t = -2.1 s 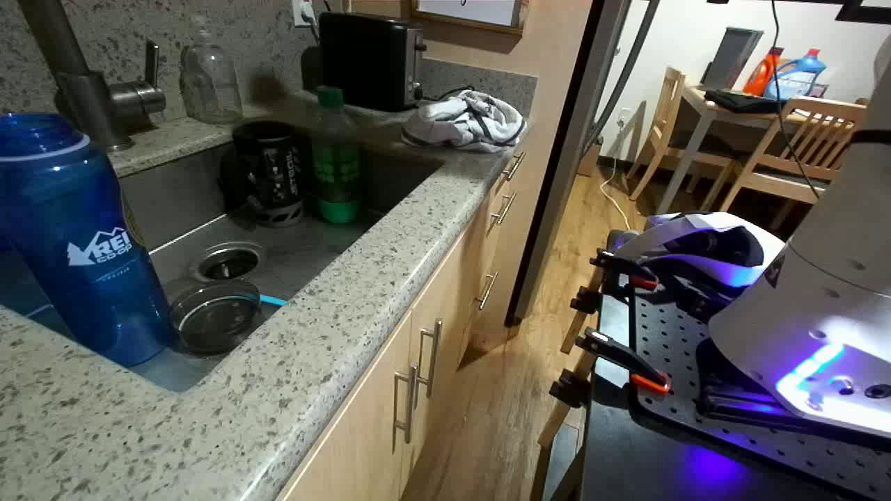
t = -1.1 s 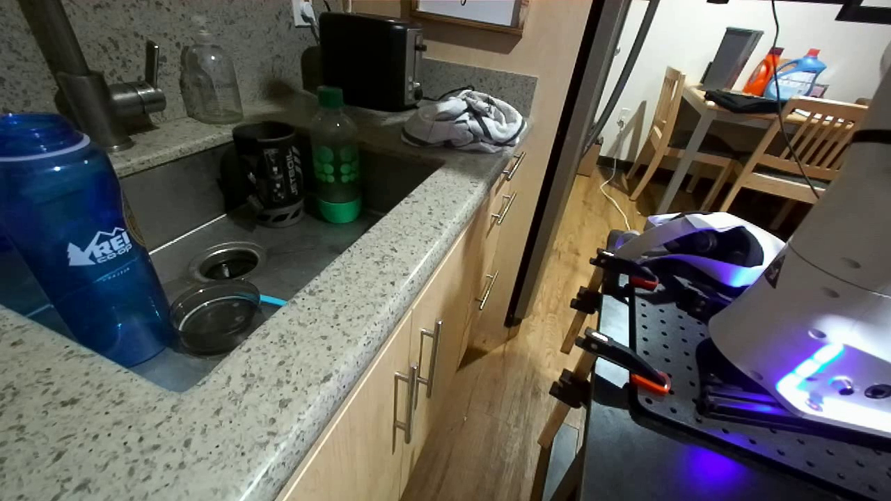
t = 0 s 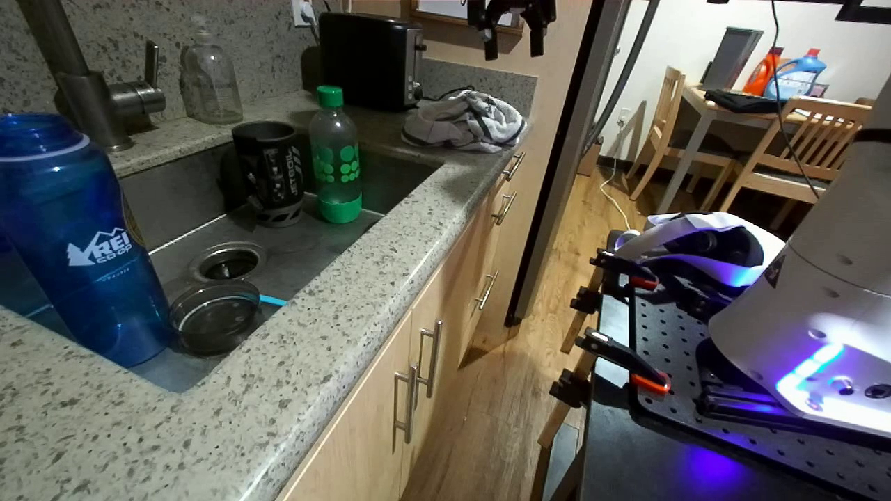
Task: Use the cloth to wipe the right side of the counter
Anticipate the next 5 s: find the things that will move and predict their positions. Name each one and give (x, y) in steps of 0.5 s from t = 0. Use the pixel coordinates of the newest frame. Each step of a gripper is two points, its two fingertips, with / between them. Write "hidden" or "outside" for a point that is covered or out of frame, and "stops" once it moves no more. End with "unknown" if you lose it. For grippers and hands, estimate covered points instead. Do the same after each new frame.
white cloth with dark stripes: (465, 122) (465, 122) (465, 122) (465, 122) (465, 122) (465, 122) (465, 124) (462, 125) (451, 126) (441, 128) (431, 131)
gripper: (534, 58)/(493, 61) (521, 78)/(476, 81) (522, 80)/(477, 83) (517, 93)/(473, 97) (501, 99)/(459, 101) (499, 100)/(458, 100) (497, 115)/(456, 116) (488, 126)/(458, 126) (466, 126)/(458, 126) (454, 128)/(448, 128) (446, 129)/(441, 129)

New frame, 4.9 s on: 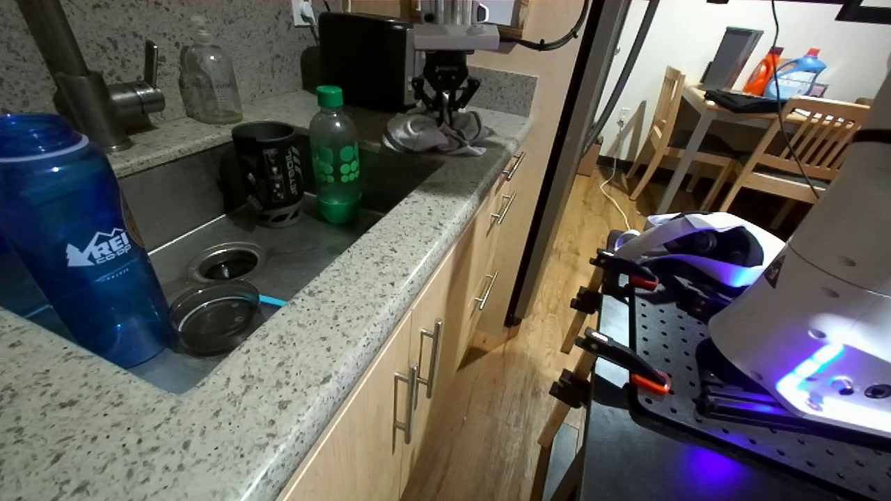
white cloth with dark stripes: (434, 131) (422, 133) (417, 133) (414, 132) (412, 132) (406, 132) (400, 129) (392, 127) (384, 124) (375, 123) (359, 119)
gripper: (448, 129)/(442, 129) (437, 129)/(430, 129) (426, 120)/(420, 120) (424, 123)/(418, 122) (424, 126)/(418, 126) (413, 128)/(408, 128) (406, 126)/(401, 126) (398, 123)/(392, 123) (386, 121)/(380, 121) (378, 120)/(373, 120) (360, 117)/(355, 117)

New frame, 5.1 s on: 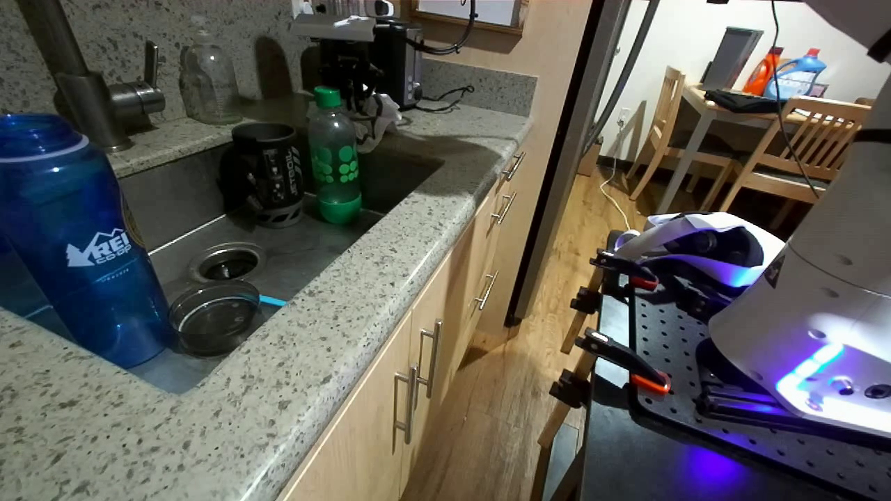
white cloth with dark stripes: (356, 118) (349, 117) (351, 117) (363, 119) (374, 120) (376, 120) (378, 119) (385, 117) (395, 115) stops
gripper: (358, 117)/(353, 116) (351, 114)/(345, 114) (357, 116)/(351, 115) (374, 119)/(369, 119) (387, 121)/(382, 121) (388, 121)/(383, 121) (391, 120)/(386, 120) (400, 118)/(395, 118) (410, 116)/(405, 116) stops

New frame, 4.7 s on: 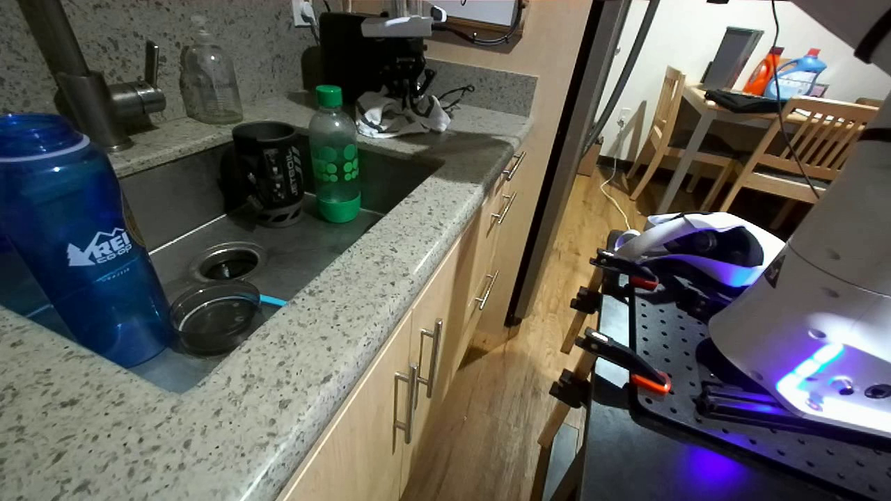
white cloth with dark stripes: (400, 114) (402, 115) (404, 115) (408, 116) (409, 116) (409, 116) (409, 116) (409, 117) (410, 120) (412, 124) (413, 127)

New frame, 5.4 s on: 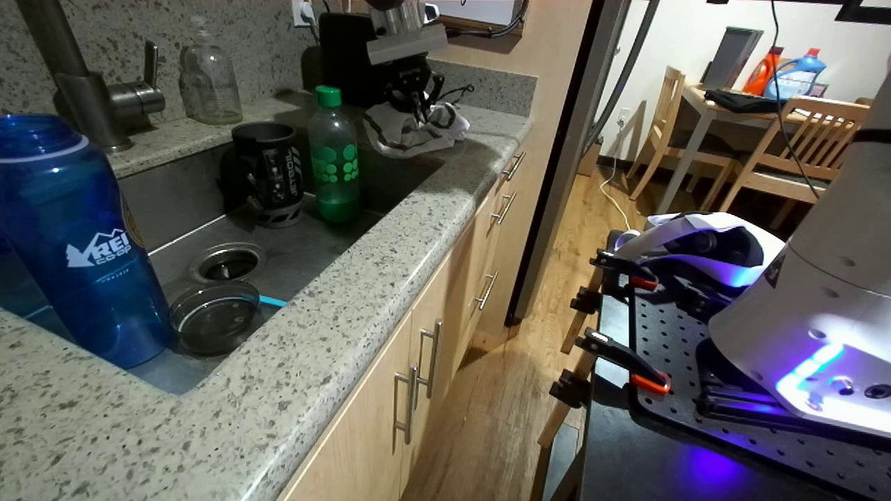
white cloth with dark stripes: (414, 129) (414, 134) (414, 138) (414, 140) (414, 142) (414, 143) (415, 144) (417, 145) (431, 146) (457, 146) (459, 145)
gripper: (426, 127)/(420, 128) (426, 129)/(420, 131) (426, 131)/(421, 133) (427, 134)/(421, 136) (427, 136)/(422, 138) (428, 136)/(422, 138) (428, 137)/(423, 139) (436, 134)/(423, 139) (474, 132)/(439, 143) (504, 134)/(465, 144) (500, 125)/(460, 127)

